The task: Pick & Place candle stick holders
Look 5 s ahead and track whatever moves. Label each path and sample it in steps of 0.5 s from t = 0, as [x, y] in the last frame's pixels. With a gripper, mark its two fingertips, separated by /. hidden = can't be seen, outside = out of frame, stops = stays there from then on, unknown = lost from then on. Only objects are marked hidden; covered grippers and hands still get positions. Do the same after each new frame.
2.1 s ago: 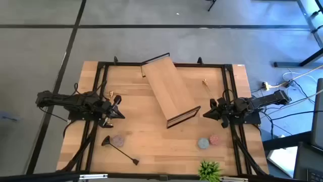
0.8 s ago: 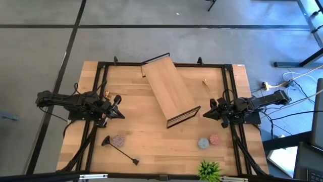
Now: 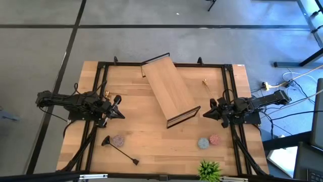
wooden shelf with black frame: [170, 89] [170, 89] [170, 89] [170, 89] [170, 89] [170, 89] [170, 89] [170, 89] [165, 89] [161, 88] [157, 87]
robot's left gripper: [125, 118]/[125, 118] [125, 118]/[125, 118] [128, 109]/[128, 109] [127, 102]/[127, 102] [124, 92]/[124, 92] [121, 92]/[121, 92] [141, 112]/[141, 112] [147, 119]/[147, 119] [144, 122]/[144, 122] stops
robot's right gripper: [203, 116]/[203, 116] [206, 113]/[206, 113] [208, 98]/[208, 98] [212, 93]/[212, 93] [209, 99]/[209, 99] [198, 112]/[198, 112] [184, 137]/[184, 137] [177, 133]/[177, 133] [173, 126]/[173, 126] [168, 115]/[168, 115] [162, 110]/[162, 110]

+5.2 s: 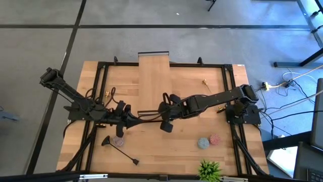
wooden shelf with black frame: [155, 86] [154, 88] [154, 88] [154, 88] [156, 88] [159, 88] [162, 88] [164, 87] [166, 87] stops
robot's left gripper: [143, 122]/[143, 122] [143, 120]/[143, 120] [136, 101]/[136, 101] [127, 90]/[127, 90] [136, 84]/[136, 84] [141, 83]/[141, 83] [148, 82]/[148, 82] [148, 90]/[148, 90] [151, 85]/[151, 85] [144, 88]/[144, 88] [137, 92]/[137, 92]
robot's right gripper: [162, 111]/[162, 111] [162, 119]/[162, 119] [153, 125]/[154, 121] [161, 114]/[163, 110] [182, 106]/[183, 106] [184, 102]/[184, 102] [185, 103]/[185, 103] [187, 101]/[187, 101] [187, 102]/[187, 102] [180, 118]/[180, 118] [176, 125]/[176, 125]

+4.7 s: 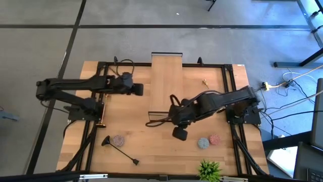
robot's left gripper: [140, 89]/[140, 89] [137, 94]/[137, 94] [136, 97]/[136, 97] [136, 98]/[136, 98] [137, 99]/[137, 99] [136, 113]/[136, 113] [135, 130]/[135, 130] [136, 132]/[136, 132] [138, 128]/[138, 129] stops
robot's right gripper: [175, 123]/[175, 123] [174, 124]/[174, 124] [177, 113]/[177, 113] [178, 115]/[178, 115] [168, 120]/[168, 120] [168, 125]/[168, 125] [187, 135]/[187, 135] [203, 154]/[203, 154] [219, 157]/[219, 156] [207, 149]/[210, 146] [196, 139]/[202, 132]

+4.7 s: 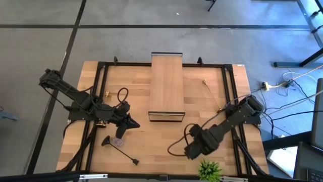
robot's left gripper: [140, 126]/[140, 127] [140, 126]/[140, 127] [140, 127]/[140, 127] [139, 128]/[139, 128] [141, 121]/[142, 121] [151, 108]/[151, 108] [161, 115]/[161, 115] [160, 115]/[160, 115] [159, 122]/[159, 122] [159, 125]/[159, 125] [159, 125]/[159, 125]
robot's right gripper: [201, 143]/[206, 140] [197, 139]/[201, 131] [203, 144]/[208, 136] [196, 150]/[202, 142] [201, 146]/[206, 139] [217, 139]/[220, 131] [219, 143]/[218, 134] [221, 145]/[219, 136] [216, 145]/[216, 133] stops

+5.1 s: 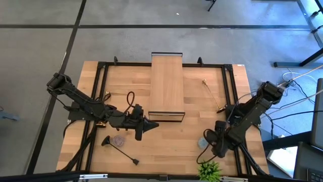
pink round candle tin: hidden hidden hidden hidden hidden hidden hidden [191, 97] [176, 83] [172, 77] [172, 78]
robot's left gripper: [159, 125]/[159, 125] [159, 125]/[159, 125] [159, 125]/[159, 125] [159, 125]/[159, 126] [159, 126]/[159, 126] [159, 126]/[159, 126] [158, 130]/[158, 130] [156, 131]/[156, 131] [153, 113]/[153, 113] [151, 101]/[151, 101] [152, 100]/[152, 100]
robot's right gripper: [214, 144]/[215, 133] [213, 146]/[215, 135] [213, 146]/[214, 135] [211, 144]/[214, 134] [212, 143]/[216, 134] [210, 140]/[215, 131] [197, 127]/[203, 117] [183, 98]/[189, 91] [170, 91]/[176, 84] [169, 84]/[174, 76] [170, 85]/[175, 77]

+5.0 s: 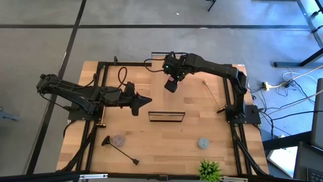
robot's left gripper: [152, 100]/[152, 100] [152, 100]/[152, 100] [152, 99]/[152, 100] [152, 100]/[152, 100] [152, 100]/[152, 100] [152, 100]/[152, 100] [152, 100]/[152, 100] [152, 100]/[152, 100] [152, 101]/[152, 101] [150, 112]/[150, 112] [147, 116]/[147, 116]
robot's right gripper: [170, 85]/[175, 77] [170, 85]/[175, 77] [170, 85]/[175, 77] [169, 88]/[173, 80] [168, 88]/[173, 80] [167, 88]/[173, 79] [167, 88]/[173, 79] [164, 84]/[171, 76] [159, 77]/[166, 68] [174, 99]/[178, 89] [178, 130]/[184, 120]

